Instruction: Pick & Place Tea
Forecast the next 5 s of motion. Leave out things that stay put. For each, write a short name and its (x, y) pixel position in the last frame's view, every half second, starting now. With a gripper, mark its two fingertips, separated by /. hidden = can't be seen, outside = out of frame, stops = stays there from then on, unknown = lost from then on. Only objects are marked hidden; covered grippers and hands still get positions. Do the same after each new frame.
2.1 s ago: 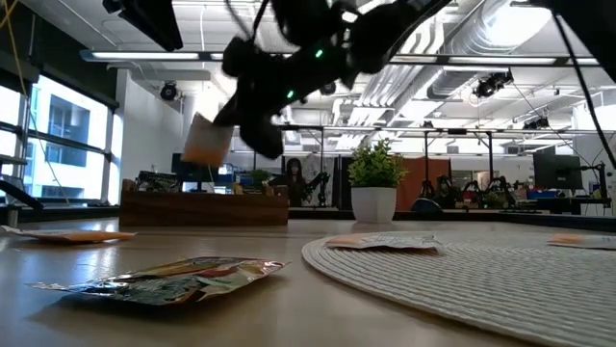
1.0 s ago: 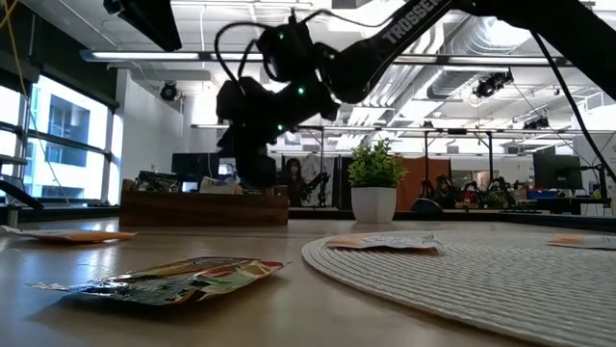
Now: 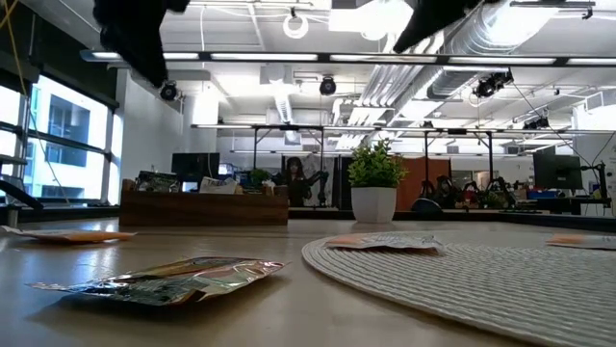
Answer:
white and orange tea packet: (69, 235) (69, 235) (69, 235) (115, 212) (172, 183) (213, 162) (213, 182) (213, 193) stops
robot's left gripper: (162, 85)/(167, 79) (30, 185)/(40, 179) (28, 211)/(43, 203) (21, 248)/(30, 247) (125, 196)/(126, 196) (208, 143)/(209, 144) (203, 165)/(203, 165) (206, 167)/(207, 177) (213, 140)/(220, 150) stops
robot's right gripper: (395, 55)/(395, 55) (333, 130)/(333, 130) (307, 116)/(307, 116) (306, 121)/(306, 121) (307, 122)/(307, 122) (308, 124)/(308, 124) (309, 125)/(309, 125) (309, 125)/(309, 125) (315, 127)/(313, 125) (410, 204)/(403, 206) (424, 221)/(422, 226)

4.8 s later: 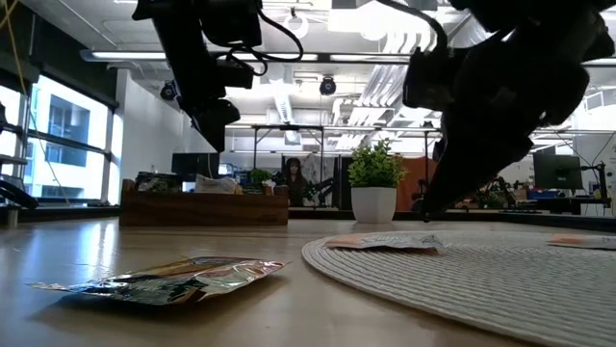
white and orange tea packet: (384, 242) (384, 242) (370, 233) (339, 162) (325, 155) (319, 163) (317, 163) (314, 164) stops
white and orange tea packet: (591, 242) (591, 242) (576, 241) stops
round white woven placemat: (510, 276) (510, 276) (494, 276) stops
robot's left gripper: (215, 140)/(222, 149) (215, 140)/(222, 149) (215, 139)/(222, 149) (215, 146)/(222, 154) (256, 148)/(261, 137) (300, 138)/(304, 118) (310, 138)/(314, 123) (313, 137)/(317, 122) (314, 138)/(316, 133) (315, 137)/(316, 136) (311, 137)/(311, 137)
robot's right gripper: (422, 217)/(420, 221) (435, 236)/(430, 239) (413, 257)/(412, 256) (369, 164)/(369, 164) (336, 139)/(336, 139) (324, 127)/(324, 127) (327, 133)/(327, 133) (326, 138)/(326, 138) (315, 129)/(315, 129) stops

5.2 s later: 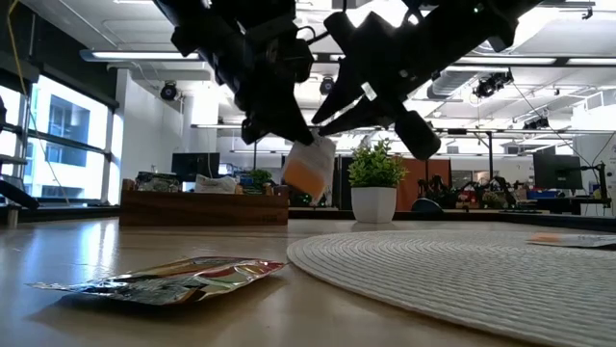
white and orange tea packet: (309, 167) (271, 149) (229, 141) (208, 160) (211, 169) (216, 179) (225, 180) (223, 181) (216, 190) (212, 195) (212, 196)
robot's left gripper: (308, 140)/(308, 140) (289, 130)/(289, 130) (200, 104)/(200, 104) (208, 155)/(208, 155) (212, 152)/(212, 152) (214, 166)/(214, 166) (220, 170)/(220, 170) (208, 181)/(208, 181) (205, 184)/(205, 184) (198, 185)/(202, 185) (192, 178)/(200, 178)
robot's right gripper: (318, 133)/(312, 124) (363, 126)/(359, 110) (401, 130)/(400, 119) (328, 113)/(325, 115) (323, 126)/(320, 125) (317, 119)/(314, 117) stops

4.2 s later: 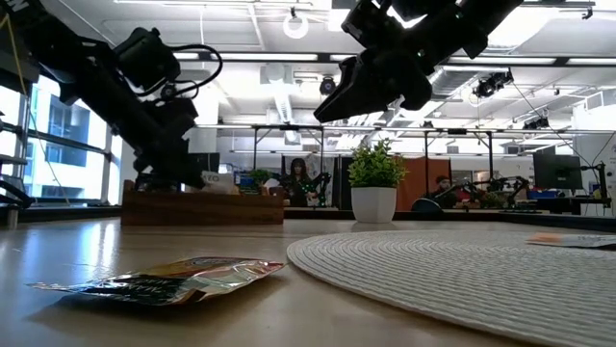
white and orange tea packet: (577, 241) (577, 241) (577, 241) (577, 241) (577, 241) (577, 241) (577, 241) (574, 236) (557, 236) stops
robot's left gripper: (202, 186)/(202, 186) (192, 182)/(199, 182) (199, 172)/(206, 171) (213, 124)/(215, 116) (213, 118)/(215, 108) (209, 126)/(213, 118) stops
robot's right gripper: (317, 119)/(314, 116) (317, 119)/(314, 116) (317, 119)/(314, 116) (321, 106)/(317, 103) (575, 173)/(558, 175) outside outside outside (614, 239)/outside (575, 230)/(579, 229) (576, 247)/(582, 247)

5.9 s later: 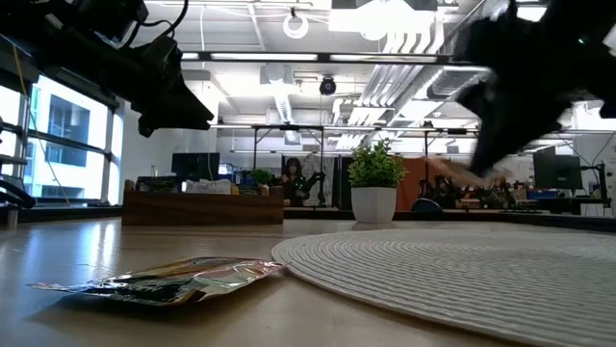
white and orange tea packet: (467, 173) (342, 135) (261, 150) (237, 150) (233, 146) (230, 146) (221, 158) (212, 171) (212, 174) (210, 181) (208, 188)
robot's left gripper: (210, 125)/(213, 117) (209, 126)/(213, 118) (211, 123)/(216, 114) (225, 127)/(228, 115) (224, 136)/(227, 124) (225, 135)/(226, 133) (226, 137)/(226, 136) (204, 166)/(204, 166) (203, 166)/(203, 166) (204, 178)/(207, 177) (210, 160)/(218, 157)
robot's right gripper: (474, 176)/(474, 175) (325, 96)/(325, 96) (260, 140)/(260, 140) (236, 132)/(236, 132) (235, 130)/(235, 130) (233, 125)/(233, 125) (243, 138)/(239, 130) (264, 126)/(265, 121) (253, 138)/(253, 137) (243, 138)/(243, 137) (243, 139)/(243, 139)

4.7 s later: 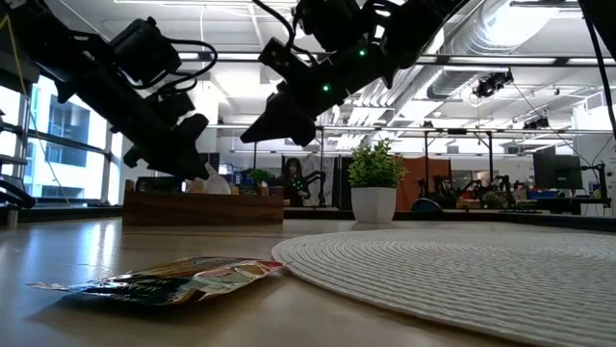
robot's left gripper: (200, 178)/(208, 176) (197, 146)/(206, 145) (199, 146)/(200, 146) (215, 162)/(225, 160) (211, 174)/(220, 173) (205, 165)/(214, 164) (201, 173)/(209, 173) (203, 180)/(204, 180) (193, 163)/(194, 163) (202, 160)/(202, 161) (199, 175)/(200, 175)
robot's right gripper: (242, 138)/(243, 137) (238, 139)/(239, 139) (242, 134)/(242, 134) (268, 177)/(268, 177) (291, 178)/(291, 178) stops

